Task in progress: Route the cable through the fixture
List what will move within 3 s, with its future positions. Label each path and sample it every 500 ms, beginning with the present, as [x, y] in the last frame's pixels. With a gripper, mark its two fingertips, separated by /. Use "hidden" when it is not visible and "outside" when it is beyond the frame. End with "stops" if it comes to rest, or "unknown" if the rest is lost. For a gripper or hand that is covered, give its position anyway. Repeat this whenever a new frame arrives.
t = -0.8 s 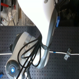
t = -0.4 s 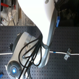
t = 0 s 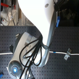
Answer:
robot gripper: [31, 51]/[31, 53] [30, 51]/[30, 53] [29, 54]/[28, 56] [26, 57]/[26, 59] [24, 57]/[24, 59] [22, 57]/[21, 59] [18, 57]/[17, 58]

